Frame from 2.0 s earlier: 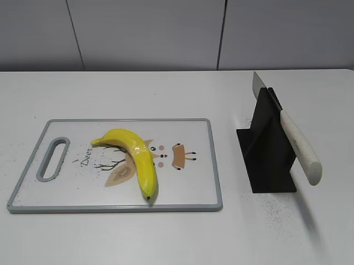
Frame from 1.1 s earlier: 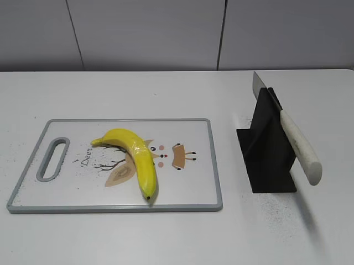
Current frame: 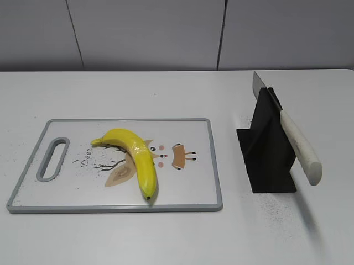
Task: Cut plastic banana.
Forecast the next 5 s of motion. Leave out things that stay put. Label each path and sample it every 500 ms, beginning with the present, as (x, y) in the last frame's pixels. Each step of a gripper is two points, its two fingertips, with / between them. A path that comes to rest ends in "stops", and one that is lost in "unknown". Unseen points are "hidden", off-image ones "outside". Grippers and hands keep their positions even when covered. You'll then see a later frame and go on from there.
white-handled knife: (287, 126) (287, 126) (287, 126) (287, 126) (287, 126) (291, 119) (298, 108) (307, 85) (303, 45) (281, 17) (217, 22)
robot's right gripper: outside outside outside (311, 136)/outside (284, 159)/(324, 157) (294, 167)/(305, 167) (300, 155)/(311, 155) (315, 127)/(327, 128) (327, 80)/(339, 78) (301, 18)/(310, 14) (270, 53)/(271, 46)

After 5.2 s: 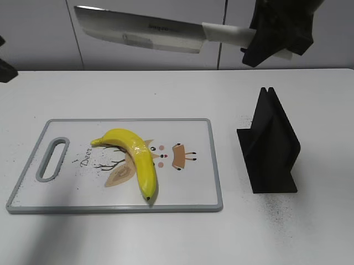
white-handled knife: (178, 35) (157, 79) (155, 84) (156, 117) (156, 143) (156, 126) (156, 108) (161, 102) (183, 70) (224, 31) (280, 52)
robot's left gripper: outside/(8, 78) (71, 48)/(70, 82) (86, 89)/(86, 91) (100, 125)/(100, 125) (110, 166)/(110, 166) (104, 150)/(104, 150) (95, 122)/(95, 124) (95, 104)/(94, 139) (24, 47)/(47, 78) outside outside
robot's right gripper: (252, 63)/(252, 55) (225, 97)/(223, 90) (218, 99)/(217, 92) (215, 119)/(213, 113) (213, 150)/(211, 145) (216, 137)/(214, 131) (217, 112)/(215, 106) (219, 112)/(217, 106) (238, 88)/(239, 82) (249, 58)/(257, 56) (298, 80)/(310, 79)

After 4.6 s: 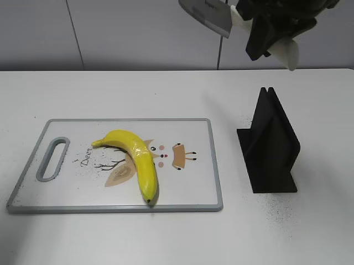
white-handled knife: (237, 25) (297, 63) (310, 106) (303, 111) (297, 118) (292, 125) (290, 127) (289, 128) stops
robot's right gripper: (258, 56)/(267, 54) (307, 97)/(319, 97) (318, 146)/(330, 147) (308, 149)/(320, 150) (304, 152)/(315, 152) (297, 157)/(309, 158) (286, 165)/(310, 166) (295, 138)/(343, 138) outside outside outside

